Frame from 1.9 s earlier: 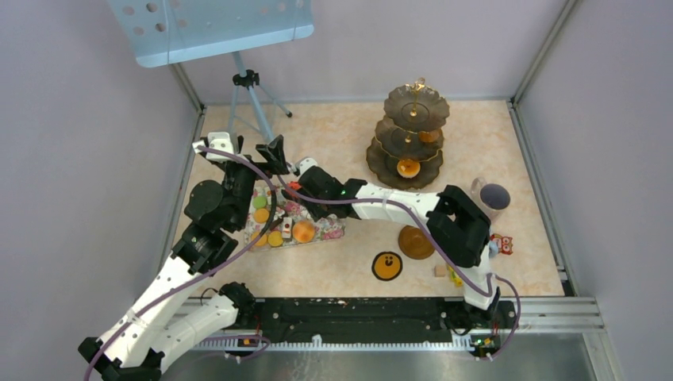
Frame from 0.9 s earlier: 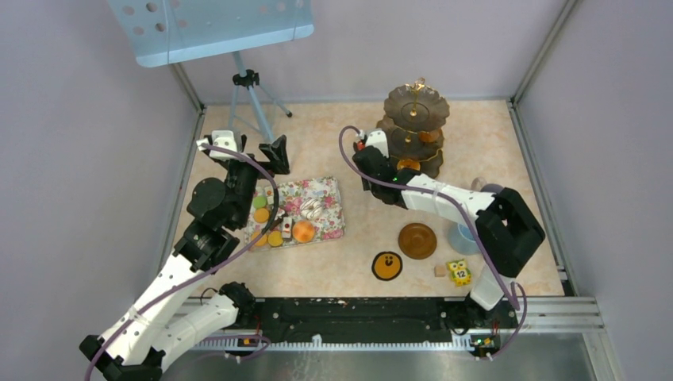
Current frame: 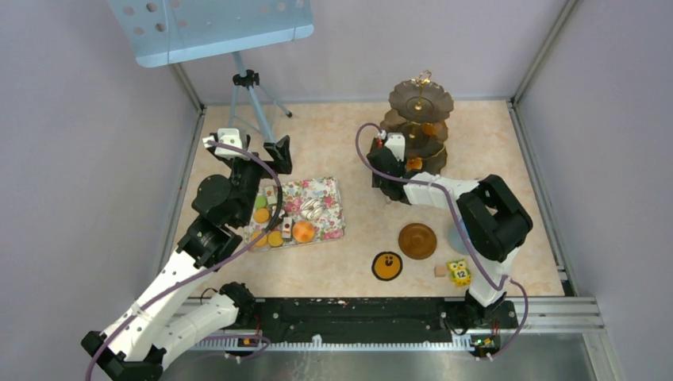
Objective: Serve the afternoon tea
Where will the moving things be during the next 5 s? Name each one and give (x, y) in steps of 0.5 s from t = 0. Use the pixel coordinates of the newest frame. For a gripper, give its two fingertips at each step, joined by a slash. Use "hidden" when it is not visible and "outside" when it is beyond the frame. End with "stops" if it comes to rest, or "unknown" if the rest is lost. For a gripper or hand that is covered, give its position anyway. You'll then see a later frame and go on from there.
red iced doughnut: (381, 143) (384, 147) (387, 151) stops
black-tipped serving tongs: (385, 168) (389, 174) (394, 179) (368, 192) (336, 208) (329, 224) (329, 233) (328, 236) (327, 238) (329, 234) (334, 227)
robot's right gripper: (381, 177)/(395, 177) (381, 177)/(396, 177) (389, 185)/(405, 185) (364, 200)/(378, 195) (331, 220)/(345, 212) (325, 226)/(339, 216) (326, 234)/(346, 219) (329, 252)/(348, 236) (323, 245)/(347, 228) (326, 254)/(346, 240) (338, 250)/(357, 233)

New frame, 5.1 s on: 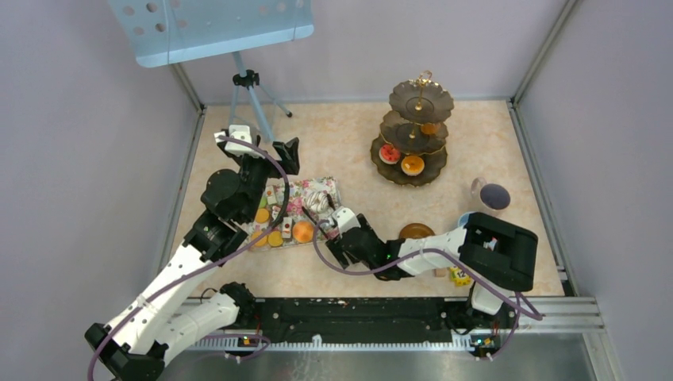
white striped doughnut: (317, 200) (313, 202) (311, 203) (311, 203) (311, 202) (312, 200) (307, 197) (303, 195) (301, 195) (319, 193) (367, 184)
black-tipped serving tongs: (334, 226) (334, 225) (333, 224) (331, 224) (330, 223) (330, 221) (324, 218) (321, 216) (320, 216) (336, 213) (377, 207)
robot's right gripper: (338, 249)/(356, 233) (346, 248)/(359, 238) (338, 237)/(356, 223) (326, 236)/(344, 220) (328, 233)/(344, 221) (332, 231)/(343, 223) (322, 224)/(333, 216) (319, 225)/(335, 213) (321, 227)/(333, 217) (325, 225)/(335, 217) (349, 211)/(359, 205)

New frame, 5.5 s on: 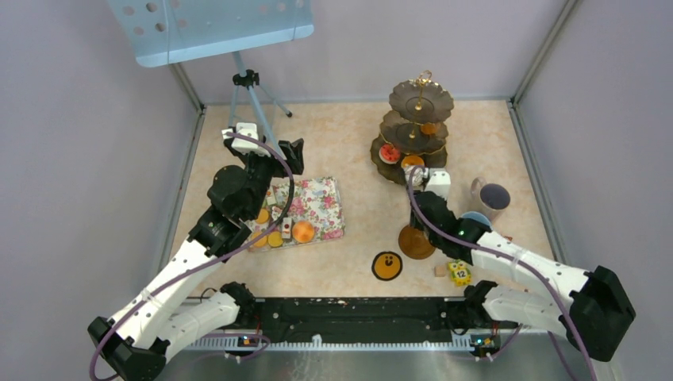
white striped doughnut: (417, 176) (437, 154) (436, 142) (440, 138) (443, 135) hidden hidden hidden hidden hidden hidden
black-tipped serving tongs: (420, 201) (435, 179) (433, 169) (435, 167) (438, 166) (441, 172) (432, 191) (380, 213) (337, 231) (329, 235) (329, 236)
robot's right gripper: (415, 209)/(427, 209) (435, 192)/(446, 193) (430, 182)/(441, 182) (427, 176)/(442, 177) (428, 171)/(442, 173) (432, 172)/(444, 177) (428, 202)/(439, 206) (387, 223)/(397, 221) (337, 245)/(345, 233) (336, 249)/(344, 236) (334, 250)/(342, 237)

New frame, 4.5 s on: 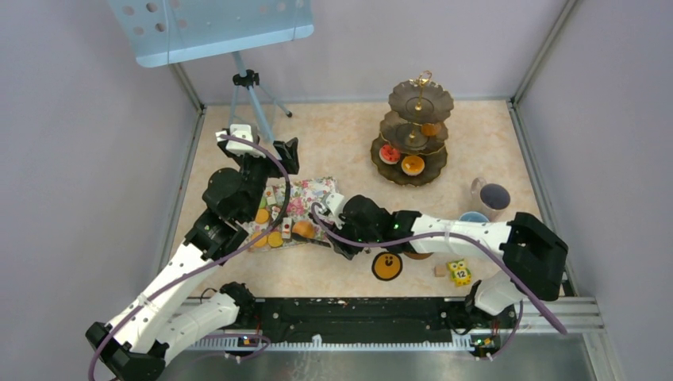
round orange bun: (304, 231) (304, 230) (304, 229) (309, 225) (336, 205) (364, 186) (405, 173) (429, 173) (433, 159) (434, 153) (433, 152)
black-tipped serving tongs: (329, 235) (329, 236) (329, 238) (334, 237) (359, 222) (384, 208) (419, 199) (436, 197) (438, 182) (440, 173) (440, 172)
robot's left gripper: (260, 136)/(295, 138) (261, 136)/(296, 138) (264, 137)/(299, 139) (265, 137)/(300, 139) (267, 138)/(301, 140) (268, 138)/(303, 141) stops
robot's right gripper: (335, 249)/(344, 236) (334, 250)/(342, 237) (332, 253)/(341, 239) (336, 252)/(344, 239) (336, 245)/(343, 237) (361, 216)/(369, 213) (420, 209)/(428, 211) (433, 202)/(442, 205) (435, 184)/(444, 188) (435, 178)/(444, 181) (432, 175)/(446, 179)

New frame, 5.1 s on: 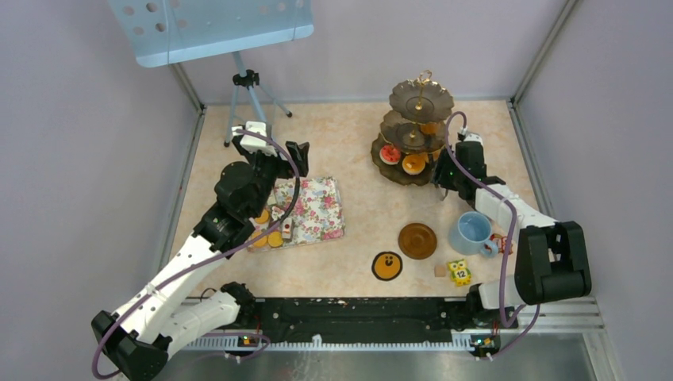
cherry-topped cake slice: (287, 227) (287, 227) (287, 227) (287, 227) (287, 227) (287, 227) (287, 227) (283, 217) (306, 186) (372, 135) (394, 107)
black-tipped serving tongs: (440, 172) (412, 187) (385, 203) (346, 218) (308, 232) (306, 235) (300, 237) (299, 232) (322, 210) (380, 163) (400, 138)
robot's right gripper: (432, 175)/(446, 179) (440, 178)/(452, 182) (418, 208)/(429, 209) (341, 229)/(350, 227) (307, 241)/(318, 236) (309, 248)/(322, 241) (301, 250)/(314, 242) (307, 250)/(316, 243) (327, 231)/(336, 226) (382, 169)/(392, 167) (398, 151)/(408, 149)

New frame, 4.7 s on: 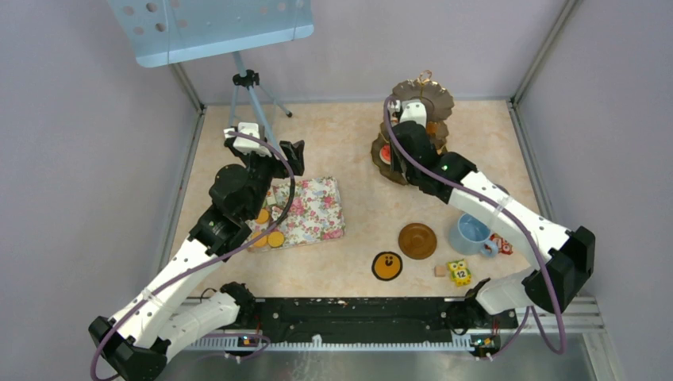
cherry-topped cake slice: (395, 108) (393, 106) (396, 111) (400, 117) (401, 121) stops
fruit-topped cream cake: (271, 195) (271, 195) (271, 195) (271, 195) (271, 195) (271, 195) (271, 195) (271, 195) (271, 195) (295, 195) (340, 178)
black-tipped serving tongs: (401, 139) (400, 137) (403, 139) (407, 141) (391, 154) (341, 195) (304, 228) (297, 225) (291, 218) (312, 217) (354, 203)
robot's right gripper: (397, 153)/(407, 152) (398, 151)/(408, 149) (398, 147)/(411, 145) (401, 147)/(413, 145) (397, 168)/(408, 165) (332, 206)/(340, 201) (302, 238)/(312, 235) (299, 236)/(310, 232) (290, 234)/(302, 227) (303, 237)/(312, 231) (357, 211)/(366, 208)

